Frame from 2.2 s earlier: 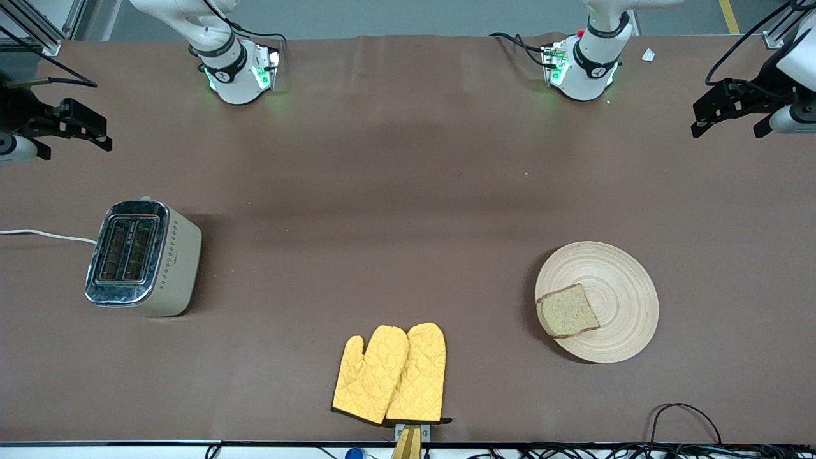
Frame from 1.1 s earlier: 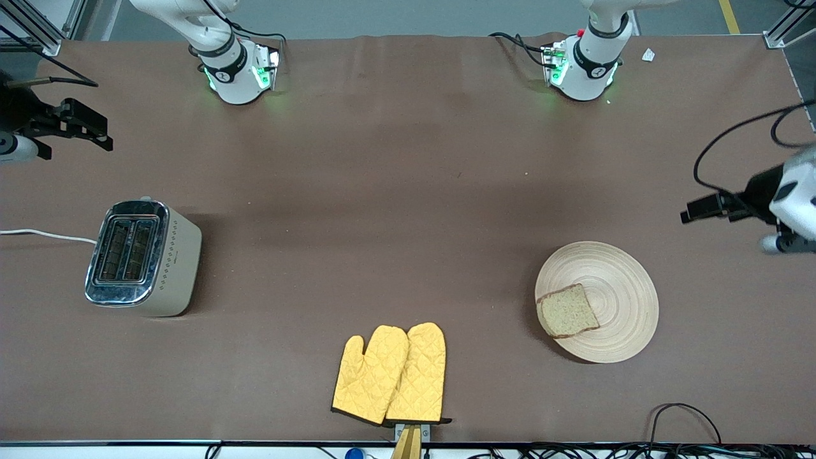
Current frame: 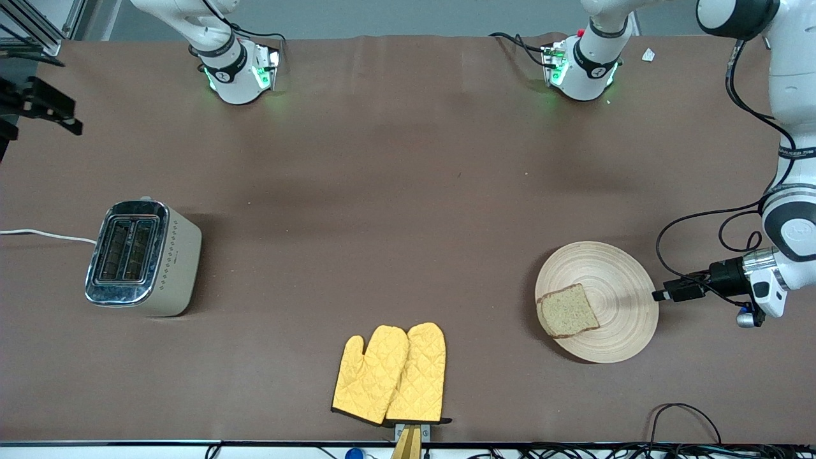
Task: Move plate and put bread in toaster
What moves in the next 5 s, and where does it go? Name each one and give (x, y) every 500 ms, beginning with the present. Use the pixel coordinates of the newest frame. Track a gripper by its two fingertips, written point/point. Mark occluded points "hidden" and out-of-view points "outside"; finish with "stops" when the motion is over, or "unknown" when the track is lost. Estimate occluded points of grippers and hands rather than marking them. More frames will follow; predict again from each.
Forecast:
round wooden plate: (597, 302) (597, 302) (597, 302) (593, 304) (588, 307) (570, 304) (529, 292) (468, 273) (408, 255) (384, 250) (376, 247)
slice of bread: (567, 311) (567, 311) (567, 311) (563, 315) (558, 319) (538, 315) (494, 300) (434, 280) (375, 261) (352, 256) (345, 254)
robot's left gripper: (654, 297)/(664, 288) (654, 296)/(660, 289) (645, 299)/(648, 296) (644, 299)/(645, 298) (645, 301)/(645, 300) (628, 299)/(628, 300) (587, 296)/(587, 296) (522, 274)/(523, 275) (458, 259)/(459, 260) (426, 250)/(427, 251) (422, 251)/(430, 256)
robot's right gripper: (20, 135)/(79, 131) outside/(47, 142) outside/(57, 150) outside/(56, 150) (4, 154)/(63, 152) (83, 192)/(134, 182) (179, 238)/(215, 232) (196, 257)/(227, 253) (212, 266)/(244, 261) (249, 269)/(281, 262) (290, 259)/(322, 252)

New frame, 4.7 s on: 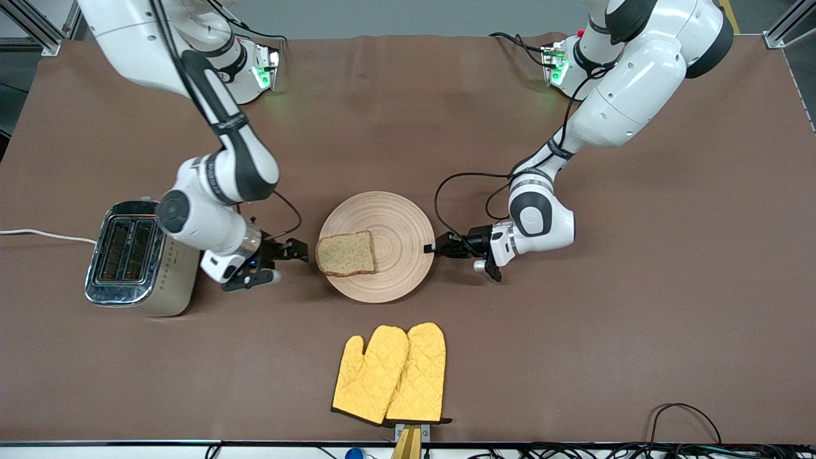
slice of bread: (345, 254) (345, 254) (345, 254) (345, 254) (345, 254) (345, 254) (350, 253) (345, 252) (301, 248) (240, 248) (182, 251)
robot's left gripper: (423, 249)/(425, 251) (430, 260)/(441, 265) (488, 298)/(501, 299) (560, 306)/(576, 305) (601, 264)/(629, 263) (670, 208)/(719, 208) (694, 159)/(751, 156) (701, 158)/(756, 156) stops
robot's right gripper: (273, 266)/(305, 259) (296, 258)/(326, 251) (305, 256)/(323, 253) (307, 256)/(322, 253) (309, 255)/(324, 252) (310, 254)/(325, 251) (320, 252)/(330, 251) (323, 250)/(325, 250) (279, 248)/(281, 248) (183, 234)/(186, 234) (138, 218)/(141, 219)

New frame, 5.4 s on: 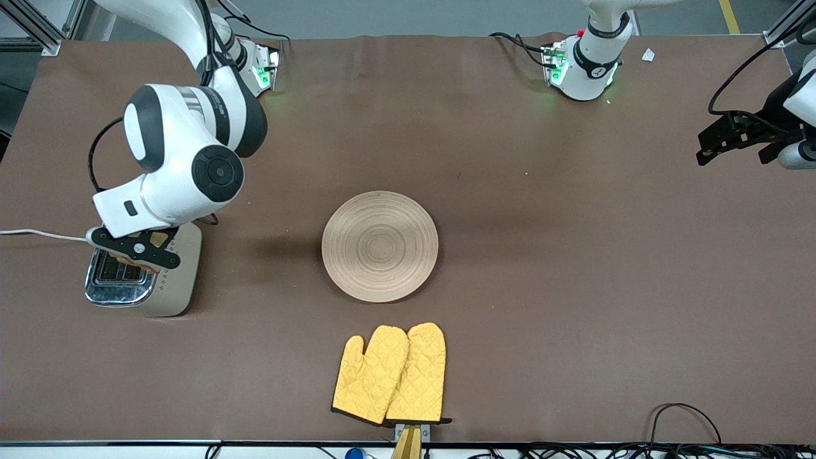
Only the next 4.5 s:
slice of bread: (138, 254) (117, 264) (109, 259) (115, 257) (121, 257) (128, 259) (133, 258) stops
robot's left gripper: (701, 160)/(758, 159) (701, 160)/(758, 160) (700, 160)/(757, 160) (676, 163)/(732, 165) (663, 162)/(718, 165) (662, 159)/(716, 162) (662, 160)/(717, 162) (662, 161)/(716, 164) (664, 162)/(718, 165) (668, 170)/(723, 173)
robot's right gripper: (118, 221)/(121, 222) (92, 235)/(95, 236) (82, 228)/(84, 230) (91, 225)/(94, 227) (95, 226)/(98, 227) (110, 239)/(113, 240) (110, 241)/(131, 247) (86, 229)/(140, 241) (27, 209)/(81, 218) outside/(45, 175)

